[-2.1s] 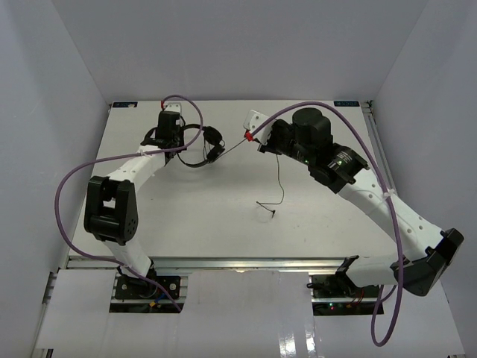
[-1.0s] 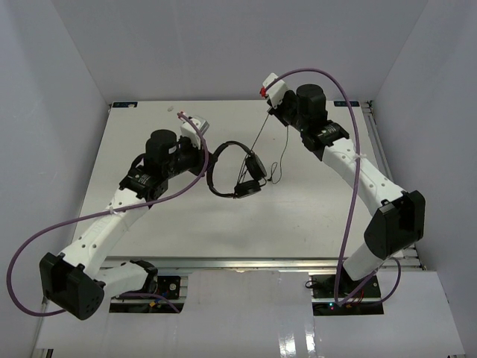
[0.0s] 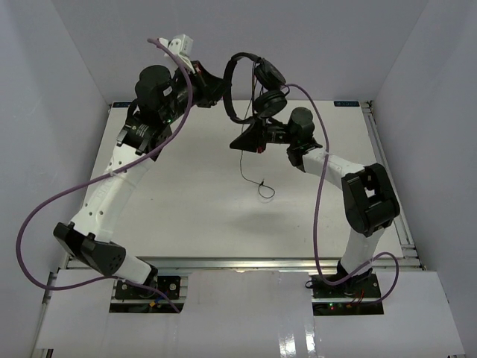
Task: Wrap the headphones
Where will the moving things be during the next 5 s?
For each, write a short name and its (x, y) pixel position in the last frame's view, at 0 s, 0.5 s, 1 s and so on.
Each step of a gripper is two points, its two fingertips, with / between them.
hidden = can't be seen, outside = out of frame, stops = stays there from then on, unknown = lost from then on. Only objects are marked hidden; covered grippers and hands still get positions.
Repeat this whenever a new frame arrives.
black wired headphones: (255, 88) (208, 54) (187, 60) (198, 105) (220, 167) (230, 180) (241, 176) (254, 120) (251, 82) (223, 65) (227, 125)
robot's left gripper: (230, 82)/(230, 82) (177, 41)/(177, 41) (153, 67)/(153, 67) (171, 108)/(171, 108) (197, 164)/(197, 164) (215, 171)/(215, 171) (225, 164)/(225, 164) (230, 112)/(230, 112) (221, 79)/(221, 79) (190, 67)/(190, 67) (208, 127)/(208, 127)
robot's right gripper: (229, 146)/(229, 145) (229, 182)/(229, 181) (234, 189)/(234, 189) (227, 189)/(227, 188) (248, 135)/(248, 135) (272, 115)/(272, 114) (277, 122)/(277, 122) (248, 152)/(248, 152) (244, 163)/(244, 163) (243, 180)/(243, 180) (239, 155)/(239, 155)

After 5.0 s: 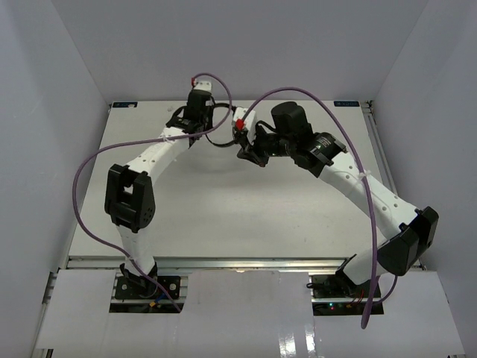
black wired headphones: (227, 125) (238, 175) (248, 183) (250, 175) (248, 152) (243, 154) (239, 158) (239, 157) (241, 153) (238, 151) (234, 145)
robot's left gripper: (205, 121)/(205, 121) (221, 166)/(221, 166) (234, 172)/(234, 172) (235, 167)/(235, 167) (226, 147)/(226, 147) (220, 151)/(220, 151) (215, 169)/(215, 169) (222, 168)/(222, 168) (223, 167)/(223, 167) (219, 165)/(219, 165) (215, 155)/(215, 155)
robot's right gripper: (237, 155)/(237, 155) (267, 145)/(267, 145) (271, 119)/(271, 119) (275, 132)/(275, 132) (253, 164)/(253, 164) (247, 169)/(247, 169) (243, 176)/(243, 176) (242, 173)/(243, 173) (242, 172)/(245, 174) (250, 173)/(255, 176) (259, 175)/(264, 177)

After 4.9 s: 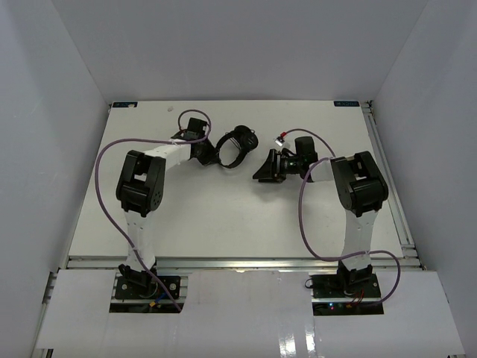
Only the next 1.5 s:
black wired headphones: (237, 146) (227, 142) (225, 142) (219, 151)
robot's left gripper: (218, 161)/(218, 161) (204, 152)/(206, 151) (189, 159)/(208, 154) (188, 159)/(209, 164)
robot's right gripper: (253, 176)/(258, 179) (266, 177)/(271, 176) (274, 183)/(282, 176) (295, 179)/(314, 165)

